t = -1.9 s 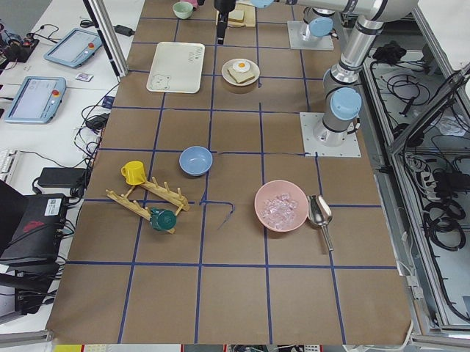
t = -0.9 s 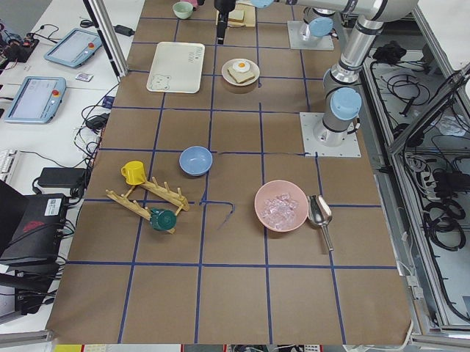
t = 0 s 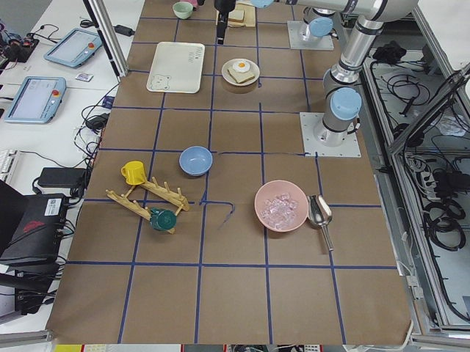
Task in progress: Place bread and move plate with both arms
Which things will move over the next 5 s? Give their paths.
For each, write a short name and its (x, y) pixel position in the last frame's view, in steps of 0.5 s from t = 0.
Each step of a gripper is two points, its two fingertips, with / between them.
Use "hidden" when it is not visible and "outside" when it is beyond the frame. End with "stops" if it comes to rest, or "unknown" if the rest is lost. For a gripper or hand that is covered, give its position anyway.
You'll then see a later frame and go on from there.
robot's right gripper: outside outside outside outside outside outside (224, 9)/(228, 2) (224, 16)/(227, 9) (223, 19)/(227, 12) stops

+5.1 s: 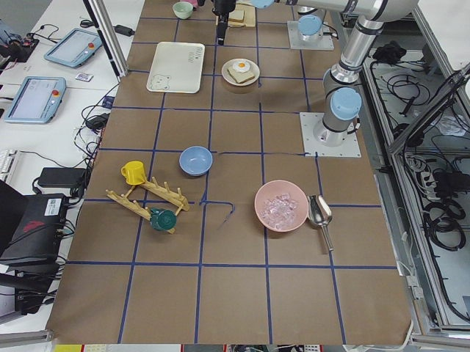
plain bread slice: (235, 15) (236, 13) (237, 11) (237, 11) (236, 20) (235, 30) (234, 39) (239, 46) (243, 52) (245, 57) (242, 59)
robot's right gripper: (224, 20)/(227, 15) (226, 18)/(226, 18) (227, 15)/(228, 15) (229, 7)/(229, 7) outside (225, 11)/(225, 11) (228, 33)/(228, 32) (235, 43)/(235, 43) (241, 45)/(241, 45) (237, 50)/(237, 49) (233, 51)/(234, 51)

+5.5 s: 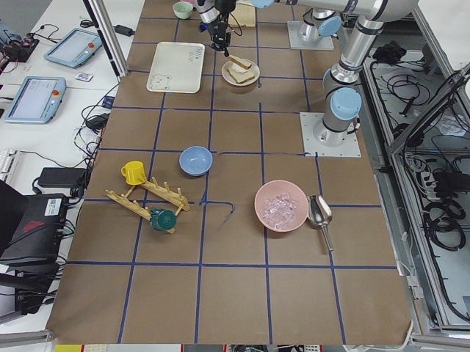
robot's left gripper: (221, 45)/(223, 30) (221, 45)/(223, 30) (221, 45)/(223, 30) (224, 51)/(225, 36) (233, 59)/(230, 45) (241, 80)/(238, 67) (249, 87)/(245, 75) (249, 89)/(245, 78) (247, 87)/(246, 83) (245, 85)/(245, 84) (239, 80)/(238, 79)
robot's right gripper: (229, 58)/(229, 57) (222, 61)/(231, 55) (214, 41)/(224, 33) (218, 12)/(222, 3) outside outside stops

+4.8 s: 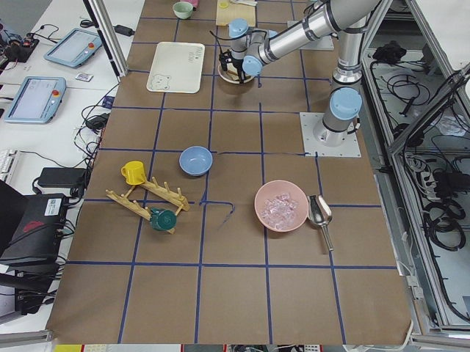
plain bread slice: (235, 64) (226, 59) (216, 55) (206, 51) (186, 50) (180, 55) (175, 60) stops
round cream plate: (237, 70) (228, 65) (218, 61) (208, 57) (188, 56) (182, 60) (177, 65) stops
bread slice with fried egg: (237, 70) (228, 65) (218, 61) (208, 57) (188, 56) (182, 60) (177, 65) stops
robot's left gripper: (241, 83)/(241, 82) (236, 77)/(236, 77) (231, 75)/(231, 75) (216, 70)/(216, 70) (194, 69)/(194, 69) (181, 74)/(181, 74) (181, 77)/(180, 77) (182, 79)/(181, 77) (185, 80)/(181, 65) (197, 60)/(191, 43) (222, 46)/(215, 29)

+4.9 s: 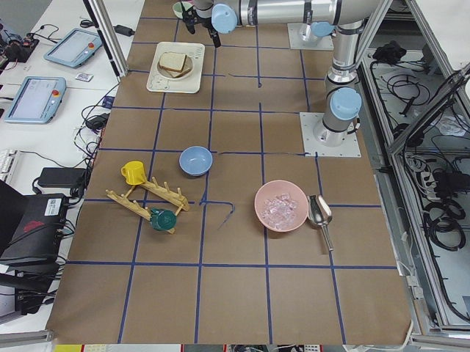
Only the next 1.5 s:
robot's left gripper: (217, 47)/(210, 30) (239, 43)/(232, 27) (226, 47)/(225, 32) (216, 44)/(216, 29)

